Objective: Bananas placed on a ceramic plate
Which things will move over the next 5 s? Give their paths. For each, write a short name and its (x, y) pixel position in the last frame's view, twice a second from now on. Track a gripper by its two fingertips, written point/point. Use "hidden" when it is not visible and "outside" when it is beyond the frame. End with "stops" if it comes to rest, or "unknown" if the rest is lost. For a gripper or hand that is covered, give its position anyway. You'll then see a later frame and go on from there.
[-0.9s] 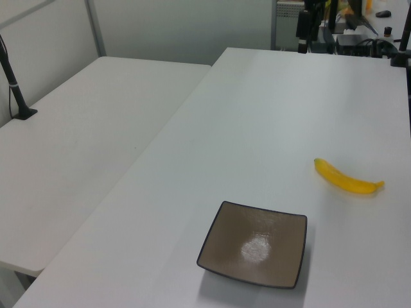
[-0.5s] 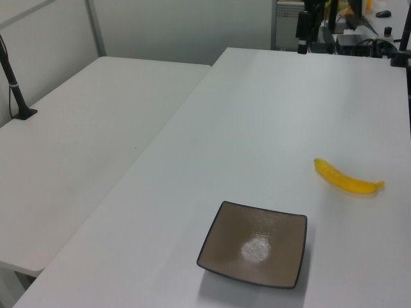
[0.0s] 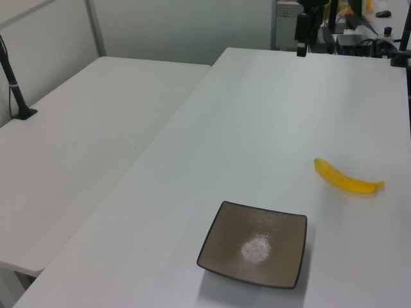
yellow banana: (346, 181) (346, 181) (346, 181) (346, 181) (346, 181) (346, 181) (346, 181) (346, 181) (345, 181) (341, 180) (332, 170)
gripper: (312, 46)/(302, 57) (309, 53)/(299, 65) (329, 58)/(322, 70) (362, 78)/(359, 91) (356, 116)/(351, 130) (350, 147)/(342, 163) (345, 163)/(336, 179) (345, 169)/(336, 185) (344, 172)/(336, 187) (343, 178)/(339, 187) (338, 176)/(336, 183)

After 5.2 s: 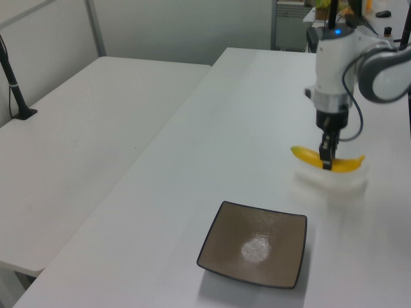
yellow banana: (326, 162) (309, 125) (295, 130) (285, 164) (272, 197) (263, 215) (257, 228) (255, 243) (249, 246) (258, 244) (259, 245)
gripper: (330, 162)/(327, 168) (310, 122)/(307, 127) (298, 125)/(294, 130) (288, 166)/(283, 173) (273, 199)/(266, 205) (263, 216)/(255, 222) (256, 226)/(248, 232) (258, 228)/(247, 235) (263, 223)/(244, 238) (267, 200)/(247, 216) (299, 106)/(279, 123)

